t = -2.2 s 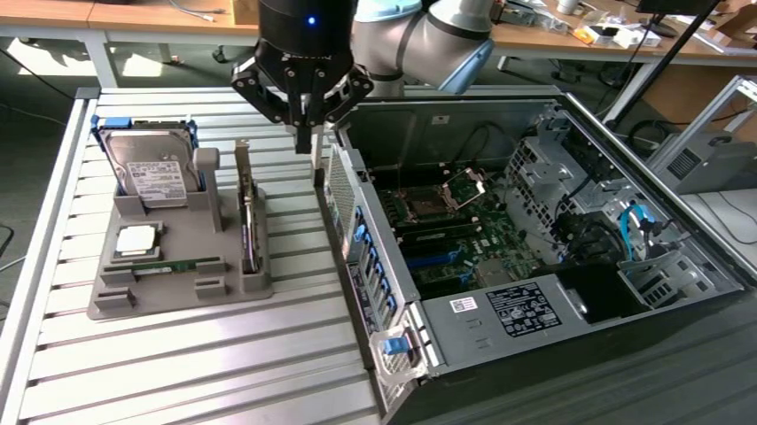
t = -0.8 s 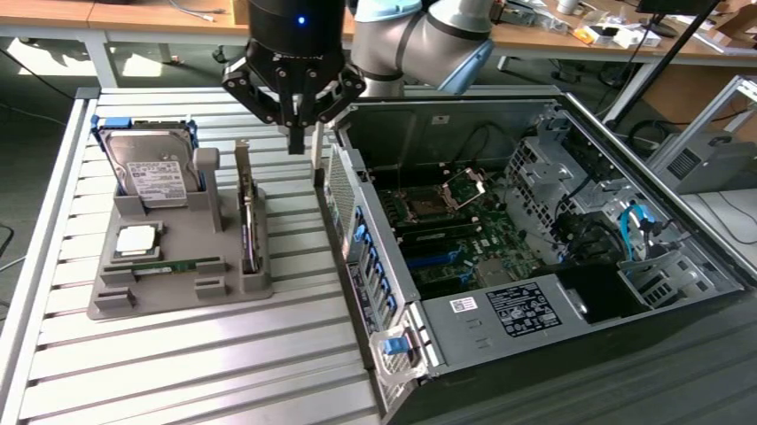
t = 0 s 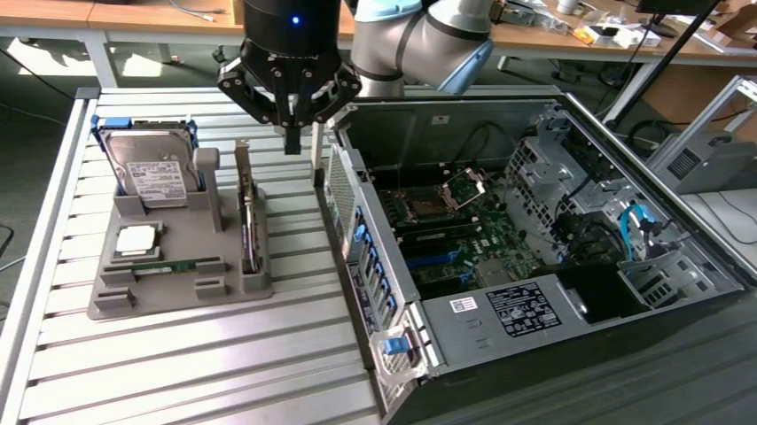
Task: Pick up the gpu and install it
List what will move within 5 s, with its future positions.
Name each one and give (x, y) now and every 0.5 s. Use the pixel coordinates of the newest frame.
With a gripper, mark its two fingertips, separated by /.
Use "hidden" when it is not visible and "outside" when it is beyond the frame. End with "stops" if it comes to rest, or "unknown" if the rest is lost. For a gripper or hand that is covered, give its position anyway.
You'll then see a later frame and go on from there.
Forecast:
gripper: (292, 148)/(291, 148) (289, 148)/(289, 148) (287, 148)/(287, 148) (283, 149)/(283, 149) (281, 149)/(280, 149) (277, 149)/(276, 149) (272, 149)/(272, 149) (267, 150)/(267, 150) (261, 150)/(261, 150) (256, 150)/(255, 150) (250, 151)/(250, 151)

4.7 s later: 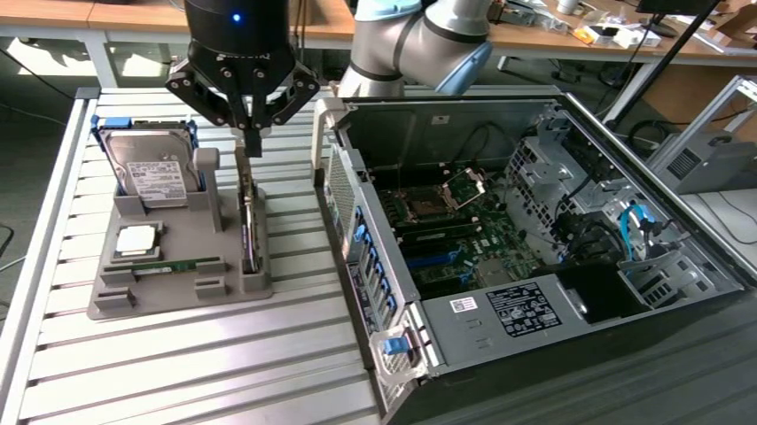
gripper: (254, 151)/(253, 151) (249, 151)/(248, 151) (245, 151)/(244, 151) (240, 151)/(239, 151) (236, 152)/(236, 152) (236, 152)/(235, 152) (236, 152)/(235, 152) (238, 152)/(234, 152) (252, 151)/(219, 151) (258, 151)/(213, 152) (258, 153)/(213, 154)

